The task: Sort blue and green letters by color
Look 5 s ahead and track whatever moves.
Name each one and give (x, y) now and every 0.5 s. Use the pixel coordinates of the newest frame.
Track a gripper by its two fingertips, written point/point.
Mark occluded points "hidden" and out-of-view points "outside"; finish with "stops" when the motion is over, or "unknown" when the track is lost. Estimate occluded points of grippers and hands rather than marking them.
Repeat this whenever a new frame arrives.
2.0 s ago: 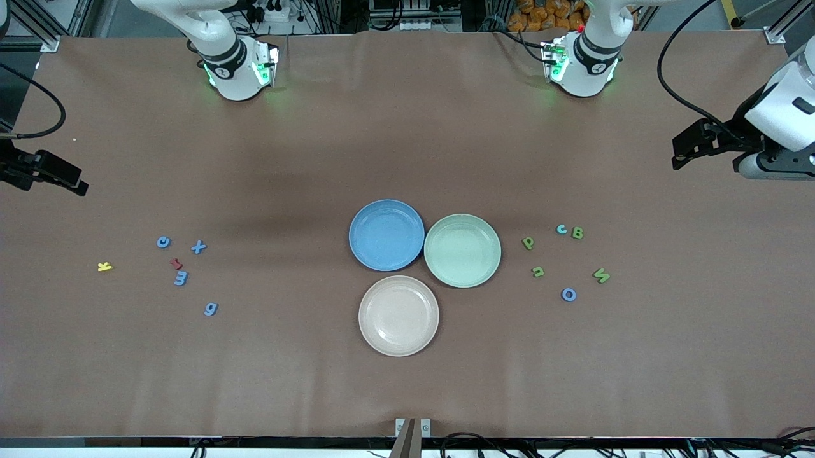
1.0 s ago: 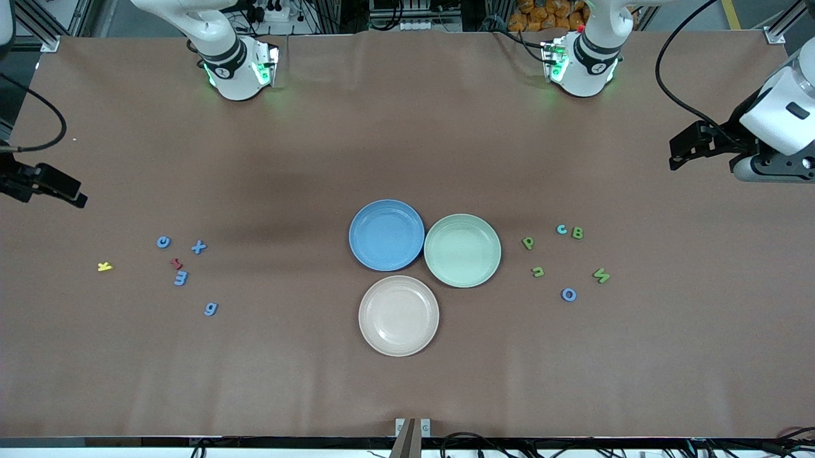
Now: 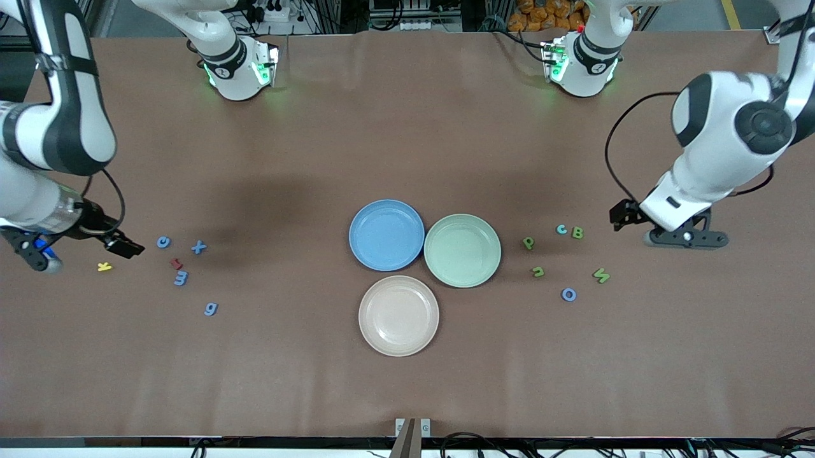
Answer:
robot's left gripper: (617, 229)/(660, 231) (597, 255)/(635, 261) (598, 261)/(633, 275) (598, 265)/(630, 280) (593, 265)/(623, 279) (589, 265)/(616, 278) (587, 267)/(612, 279) (589, 271)/(609, 281) (593, 274)/(604, 279) (570, 269)/(582, 274) (510, 254)/(522, 256)
robot's right gripper: (115, 225)/(140, 250) (155, 226)/(174, 251) (176, 233)/(193, 257) (184, 236)/(201, 259) (192, 237)/(208, 258) (198, 245)/(205, 254) (196, 243)/(204, 249) (223, 246)/(234, 249) (285, 241)/(297, 239) (356, 232)/(367, 228) (365, 234)/(390, 223)

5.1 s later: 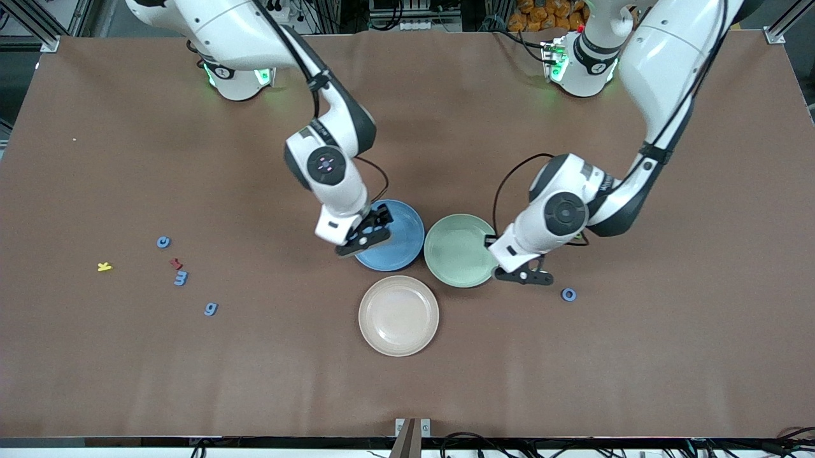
small green letter u: hidden (537, 271) hidden hidden hidden hidden hidden hidden hidden (455, 256) (455, 256)
robot's left gripper: (495, 251)/(507, 252) (471, 249)/(490, 250) (504, 269)/(538, 266) (526, 276)/(558, 269) (525, 275)/(555, 270) (528, 275)/(544, 272) (529, 277)/(538, 275) (493, 265)/(503, 264) (459, 247)/(472, 246) (494, 270)/(530, 269) (524, 264)/(559, 269)
robot's right gripper: (351, 240)/(381, 229) (249, 270)/(285, 269) (172, 286)/(207, 290) (179, 299)/(212, 303) (185, 307)/(216, 312) (190, 306)/(220, 311) (204, 311)/(213, 313) (210, 300)/(219, 301) (273, 267)/(283, 269) (345, 235)/(355, 234) (379, 224)/(388, 224)

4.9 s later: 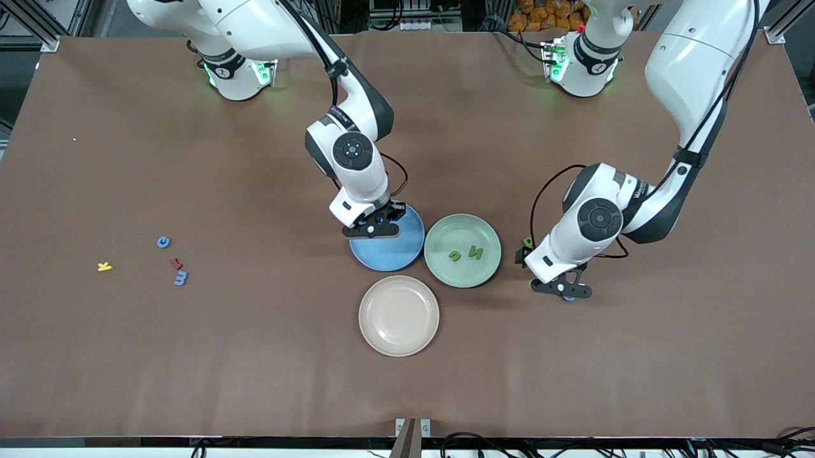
robot's left gripper: (524, 265)/(559, 270) (514, 249)/(548, 257) (512, 247)/(545, 247) (514, 244)/(544, 241) (517, 243)/(542, 238) (521, 241)/(544, 235) (522, 241)/(544, 235) (522, 242)/(543, 236) (520, 245)/(539, 239) (522, 244)/(534, 241) (518, 250)/(528, 248)
robot's right gripper: (378, 223)/(388, 223) (376, 230)/(394, 231) (336, 250)/(370, 257) (230, 282)/(263, 293) (147, 289)/(180, 295) (141, 284)/(175, 289) (154, 279)/(186, 284) (162, 276)/(193, 280) (167, 277)/(194, 281) (177, 281)/(186, 283) (180, 285)/(189, 286)

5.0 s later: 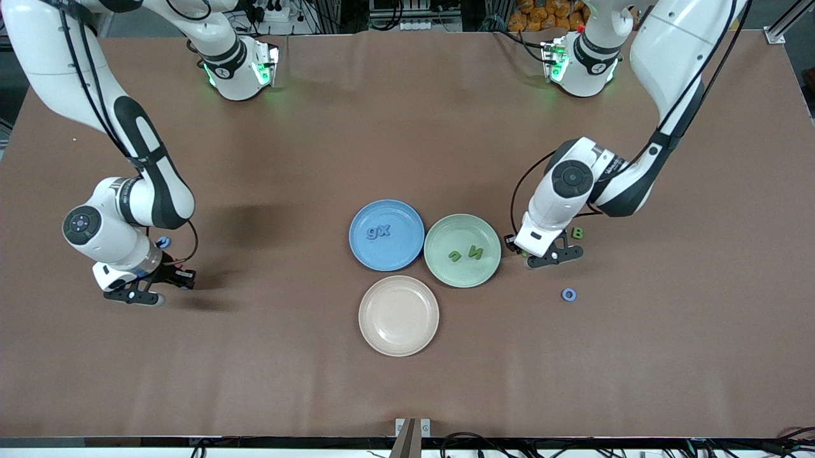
robot's left gripper: (518, 251)/(528, 248) (487, 244)/(498, 242) (469, 244)/(494, 241) (533, 263)/(571, 264) (599, 257)/(637, 264) (587, 242)/(620, 251) (578, 232)/(610, 241) (570, 229)/(601, 238) (568, 229)/(597, 239) (569, 230)/(596, 239) (575, 233)/(595, 240)
robot's right gripper: (181, 284)/(190, 286) (251, 278)/(260, 279) (340, 244)/(349, 245) (386, 215)/(397, 216) (366, 222)/(398, 224) (272, 258)/(307, 255) (177, 271)/(213, 268) (130, 259)/(164, 258) (142, 243)/(174, 241) (144, 239)/(175, 238) (151, 242)/(181, 241)

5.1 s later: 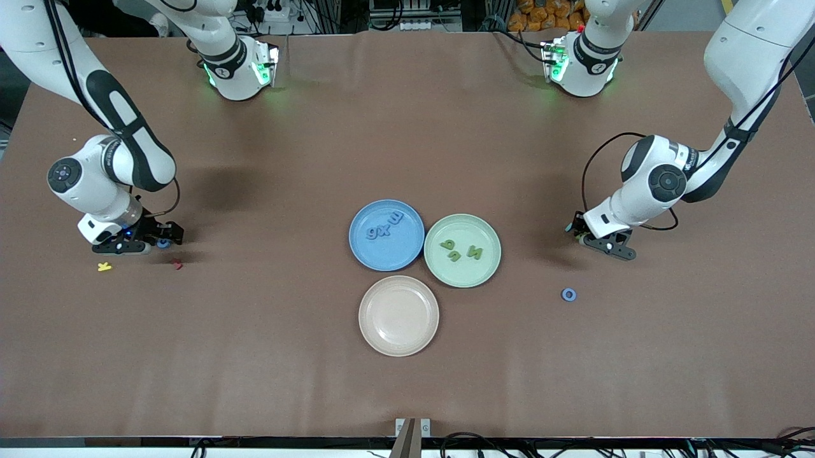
round blue letter G: (163, 242) hidden hidden hidden hidden hidden hidden hidden (379, 216) stops
green letter B: (578, 233) hidden hidden hidden hidden hidden hidden hidden hidden hidden (466, 238)
robot's left gripper: (576, 234)/(595, 240) (581, 237)/(591, 241) (596, 251)/(607, 254) (571, 253)/(582, 256) (520, 241)/(531, 243) (482, 233)/(493, 234) (469, 235)/(479, 235) (462, 231)/(473, 231) (461, 232)/(472, 233) (454, 250)/(489, 250) (520, 270)/(562, 274)
robot's right gripper: (154, 242)/(180, 242) (160, 244)/(172, 244) (186, 249)/(198, 249) (276, 243)/(289, 242) (355, 224)/(367, 222) (352, 226)/(382, 225) (267, 257)/(303, 258) (181, 270)/(216, 274) (118, 246)/(156, 253) (51, 193)/(99, 202) (15, 171)/(68, 181)

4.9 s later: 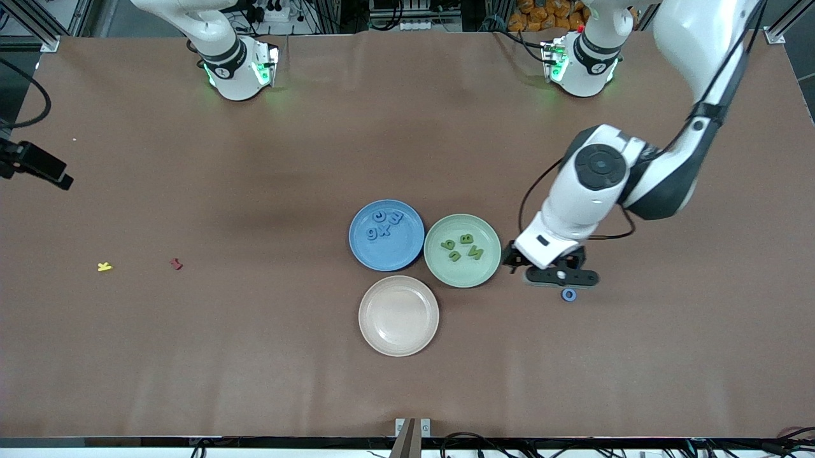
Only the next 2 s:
robot's left gripper: (510, 270)/(551, 273) (592, 261)/(641, 266) (666, 209)/(720, 206) (698, 192)/(751, 184) (689, 191)/(745, 187)

